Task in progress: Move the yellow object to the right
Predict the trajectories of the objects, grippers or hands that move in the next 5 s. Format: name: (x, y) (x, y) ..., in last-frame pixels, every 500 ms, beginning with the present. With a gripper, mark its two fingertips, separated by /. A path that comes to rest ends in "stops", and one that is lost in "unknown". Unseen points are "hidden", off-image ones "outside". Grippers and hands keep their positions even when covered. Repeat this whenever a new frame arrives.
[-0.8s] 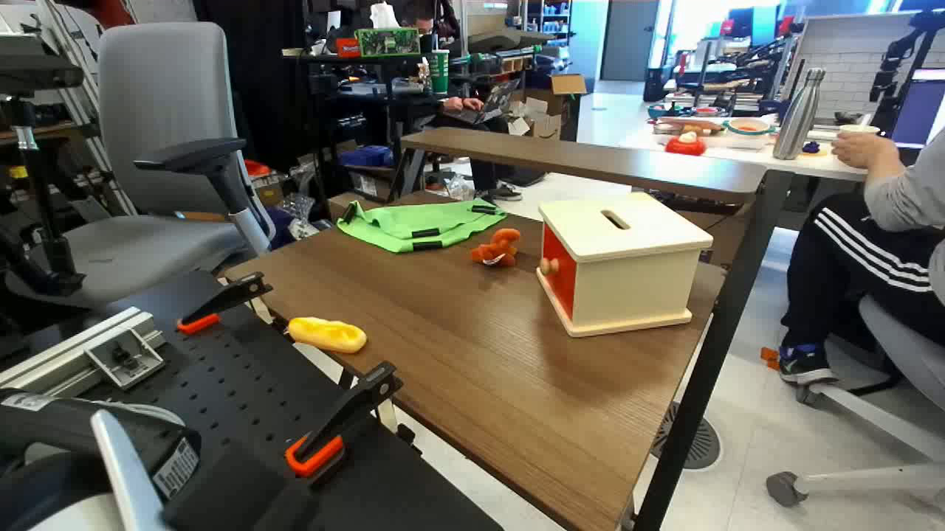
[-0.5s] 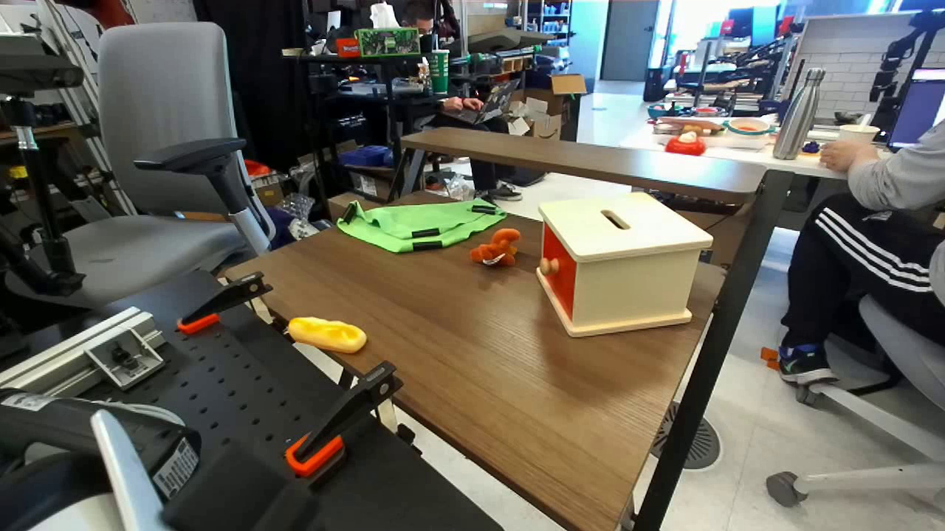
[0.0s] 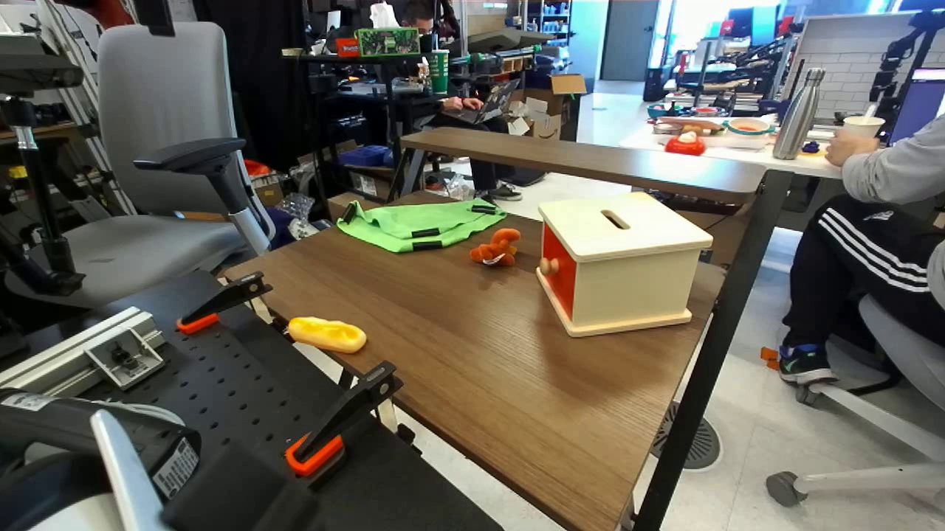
yellow bread roll: (326, 333) (326, 333) (326, 333) (326, 333) (326, 333) (326, 333) (326, 333) (327, 332) (331, 322) (333, 295) (352, 265)
gripper: (159, 23)/(166, 33) (236, 90)/(236, 89) (250, 140)/(252, 130) (272, 206)/(279, 184) (293, 274)/(300, 242) (305, 323)/(314, 284) (315, 341)/(320, 304) (329, 346)/(332, 317) (341, 336)/(342, 321) (346, 305)/(346, 292) (348, 266)/(345, 256)

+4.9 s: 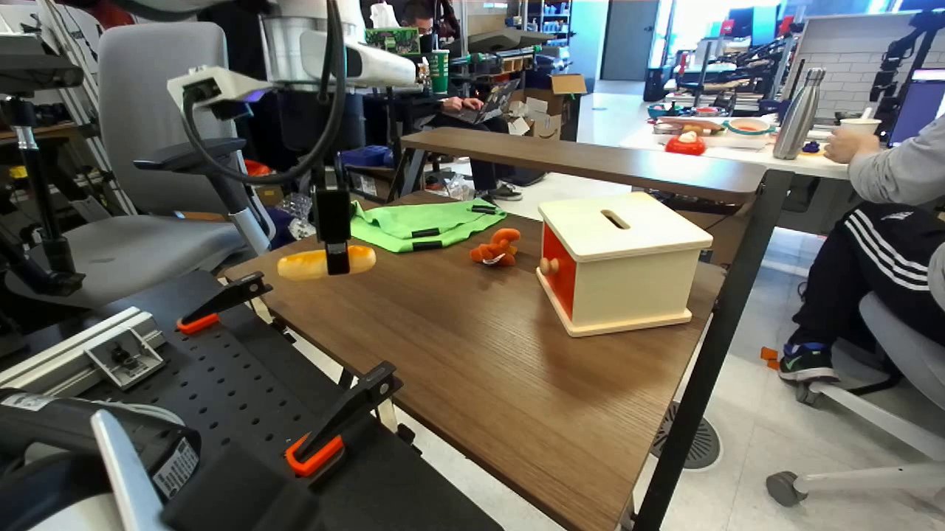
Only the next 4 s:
yellow bread roll: (326, 263) (421, 273) (516, 283) (556, 307) (559, 339) (561, 370) (560, 400) (560, 405) (560, 410)
gripper: (341, 272)/(338, 262) (412, 257)/(402, 249) (538, 279)/(517, 269) (612, 323)/(588, 309) (579, 360)/(559, 342) (581, 382)/(558, 363) (580, 413)/(556, 391) (599, 435)/(549, 389) (583, 406)/(518, 354)

